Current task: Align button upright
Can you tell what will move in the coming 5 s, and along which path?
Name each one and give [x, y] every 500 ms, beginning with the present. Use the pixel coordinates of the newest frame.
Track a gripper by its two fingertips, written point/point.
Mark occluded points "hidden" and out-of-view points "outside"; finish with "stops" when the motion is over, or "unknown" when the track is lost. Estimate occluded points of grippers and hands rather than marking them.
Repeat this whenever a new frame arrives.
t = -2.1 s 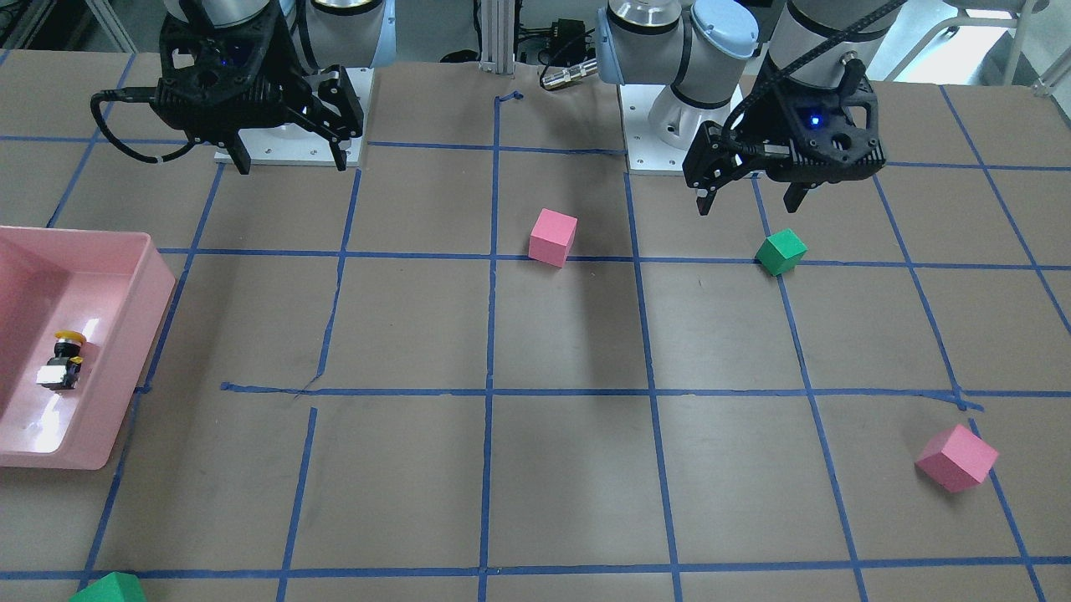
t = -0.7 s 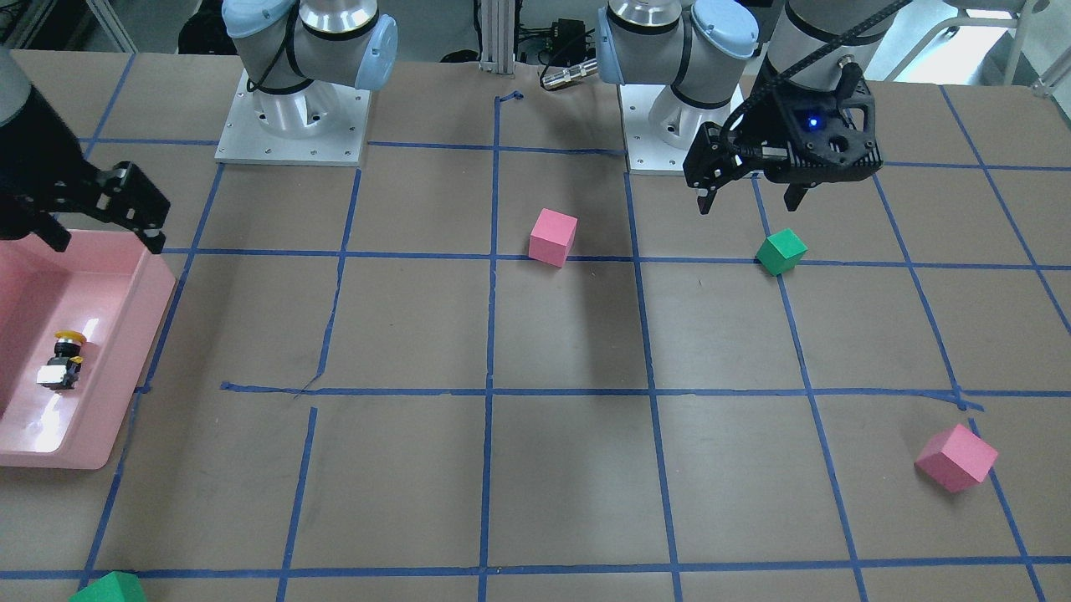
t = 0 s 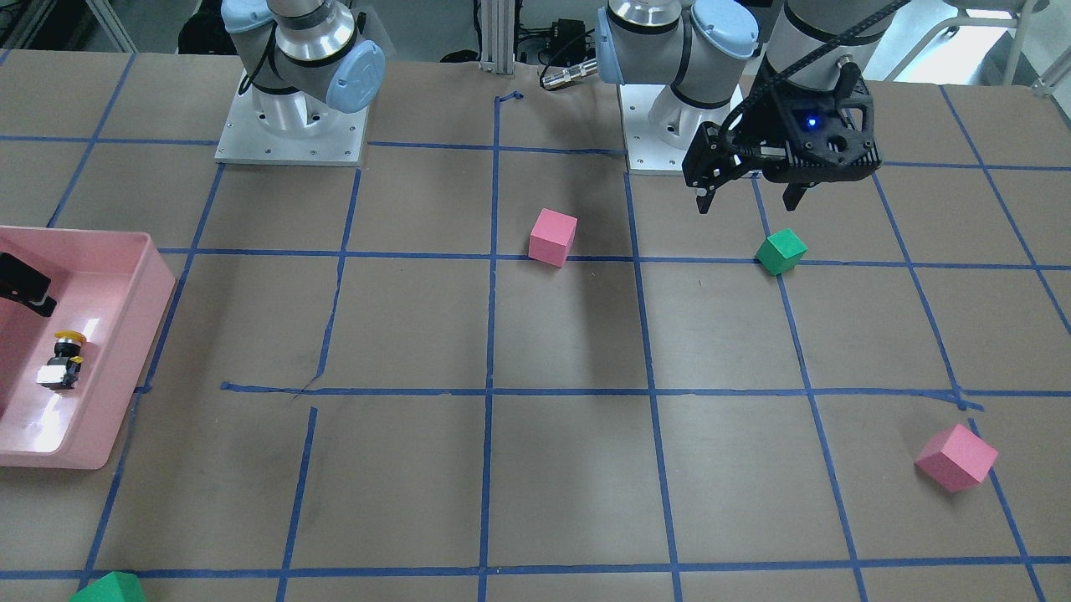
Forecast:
robot's right gripper: [51, 310]/outside [67, 329]/outside [64, 337]/outside [70, 341]/[6, 337] [73, 351]/[9, 349] [73, 354]/[7, 356] [71, 358]/[3, 364] [73, 363]/[6, 369] [87, 372]/[23, 380] [90, 372]/[25, 380] [96, 368]/[34, 377]

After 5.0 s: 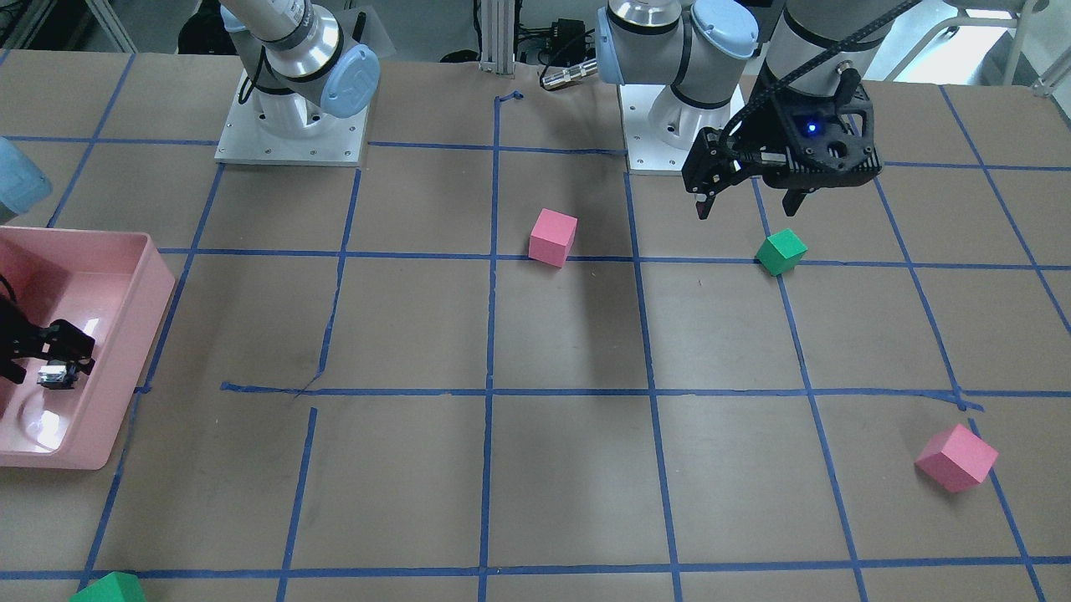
yellow-capped black push button: [64, 361] [64, 361] [60, 359] [26, 355] [7, 353] hidden hidden hidden [500, 378] stops
robot's right gripper: [96, 369]/[33, 377] [96, 368]/[46, 374] [82, 369]/[53, 372] [68, 370]/[38, 373] [11, 360]/outside [134, 371]/[97, 374] [371, 379]/[338, 379] [490, 386]/[461, 386] [515, 385]/[488, 386] stops

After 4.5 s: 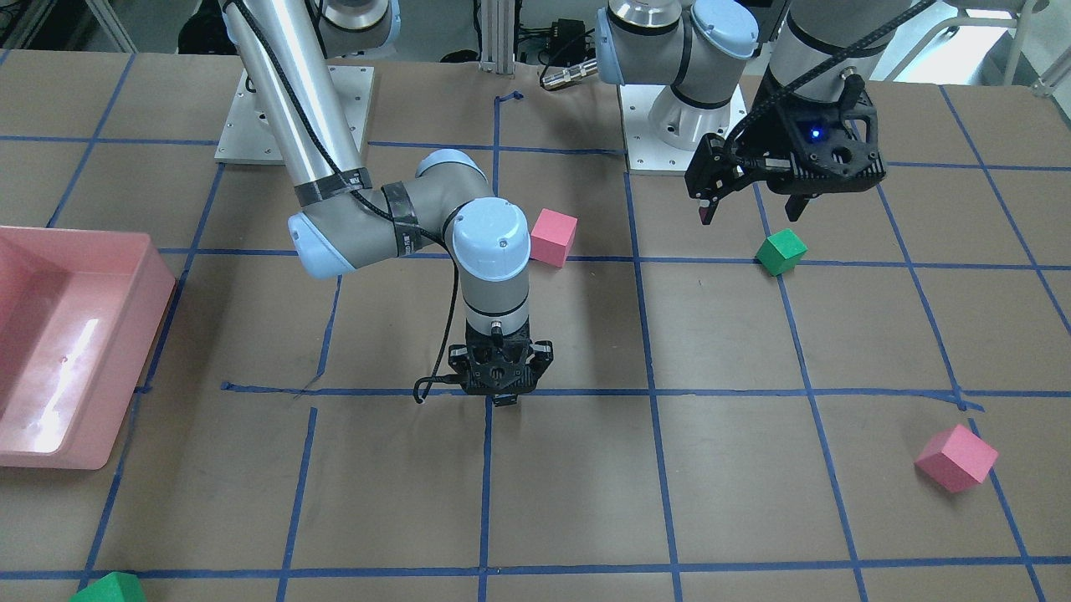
robot's left gripper: [785, 214]/[707, 218] [787, 214]/[708, 219] [798, 213]/[719, 219] [814, 212]/[734, 222] [762, 241]/[687, 248] [654, 312]/[588, 313] [588, 342]/[525, 342] [552, 358]/[493, 357] [533, 366]/[477, 363] [526, 367]/[479, 365] [508, 372]/[487, 373]
robot's right gripper: [517, 384]/[491, 385] [518, 379]/[488, 381] [511, 341]/[444, 348] [390, 238]/[308, 243] [333, 179]/[244, 182] [309, 185]/[217, 187] [282, 187]/[189, 190] stops

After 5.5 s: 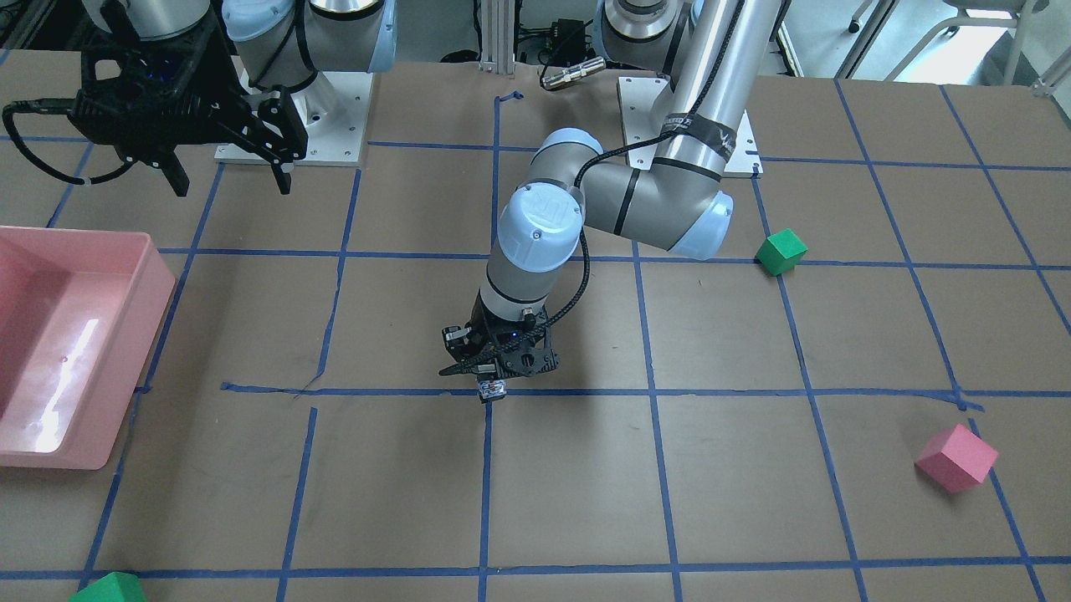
yellow-capped black push button: [490, 375] [472, 361] [470, 354] [478, 351] [481, 352] [478, 357] [481, 360] [490, 360] stops
robot's left gripper: [493, 362]/[473, 366] [471, 353]/[455, 364] [464, 337]/[454, 353] [480, 335]/[474, 354] [475, 337]/[470, 357] [473, 342]/[467, 362] [474, 346]/[469, 367] [497, 342]/[487, 391] [517, 342]/[508, 400] [591, 363]/[580, 420] [741, 353]/[695, 389]
robot's right gripper: [284, 188]/[191, 190] [285, 188]/[192, 191] [286, 188]/[194, 191] [294, 188]/[203, 193] [297, 189]/[206, 194] stops

